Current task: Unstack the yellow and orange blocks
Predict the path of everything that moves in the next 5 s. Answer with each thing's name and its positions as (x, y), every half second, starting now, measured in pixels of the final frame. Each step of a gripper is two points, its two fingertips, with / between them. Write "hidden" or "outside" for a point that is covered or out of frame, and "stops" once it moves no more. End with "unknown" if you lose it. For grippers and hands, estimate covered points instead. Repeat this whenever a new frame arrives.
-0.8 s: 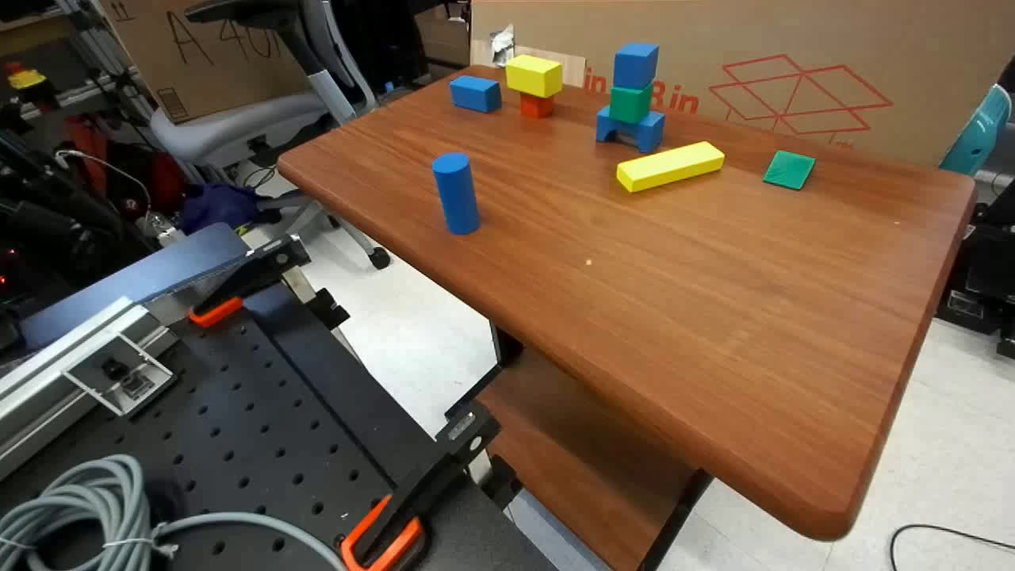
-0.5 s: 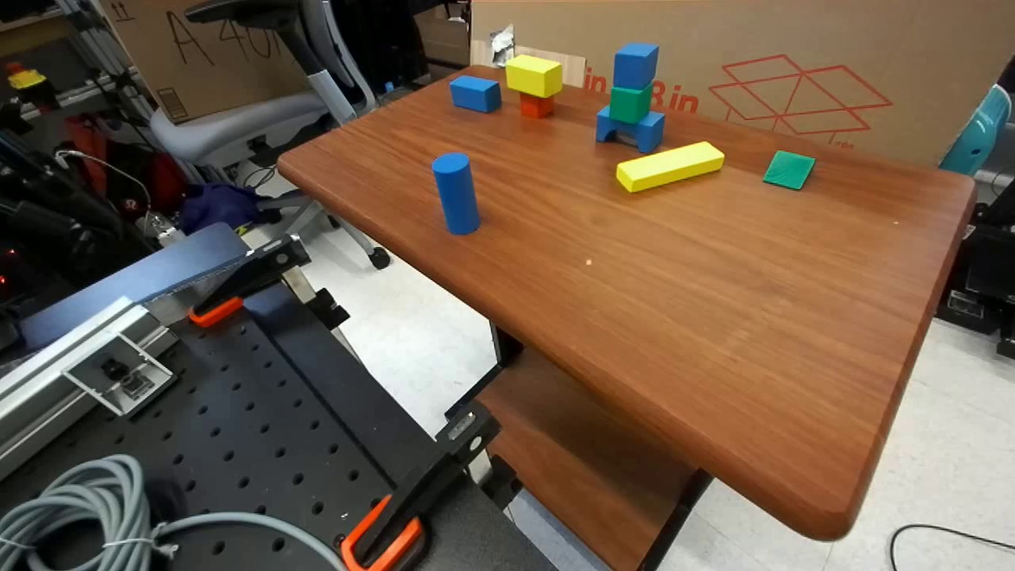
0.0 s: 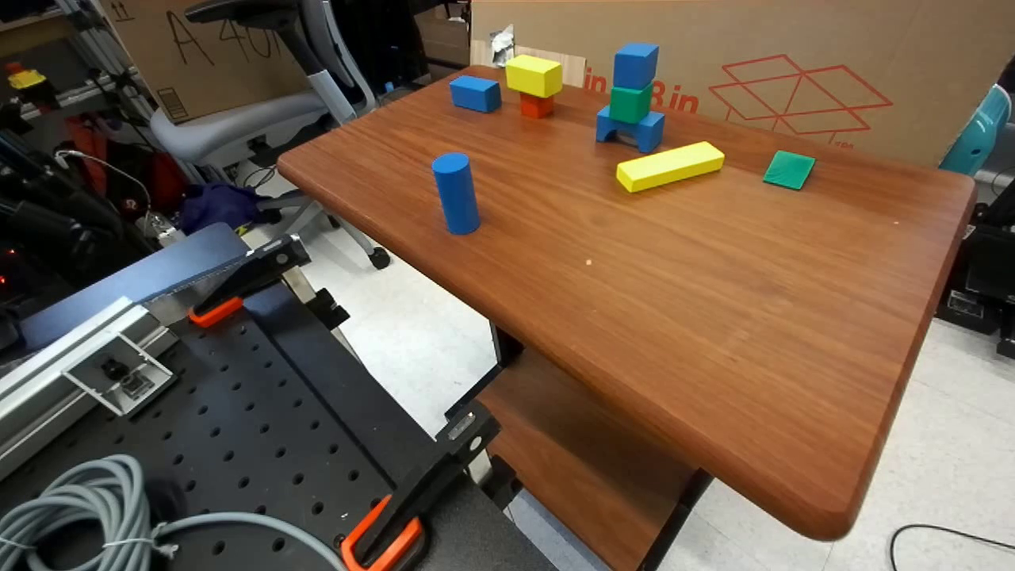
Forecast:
gripper: outside outside (184, 38)/(155, 28) (329, 88)/(274, 65) (423, 107)/(359, 84) (505, 109)/(439, 87) (535, 97)/(471, 79) (549, 83)/(486, 69) (557, 75)/(493, 64) stops

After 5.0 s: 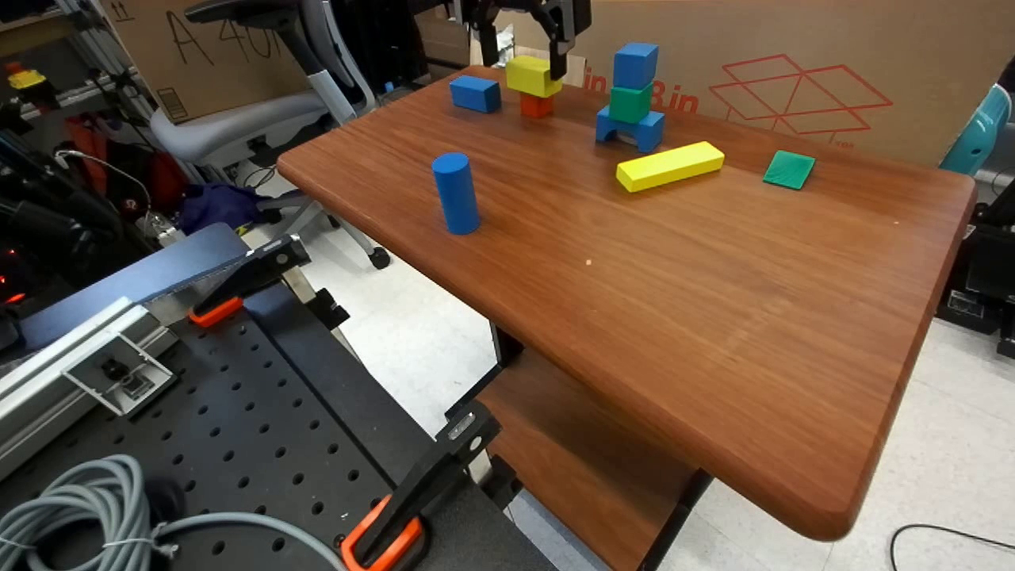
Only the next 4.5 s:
short yellow block: (534, 76) (536, 75) hidden hidden hidden (415, 11) (364, 69) (351, 126) (354, 143) (355, 154)
gripper: (557, 78)/(495, 66) (557, 80)/(512, 73) (565, 59)/(518, 55) outside outside (430, 2)/(382, 5) (379, 69)/(338, 66) (365, 137)/(327, 127) (372, 162)/(336, 151) (373, 160)/(325, 146)

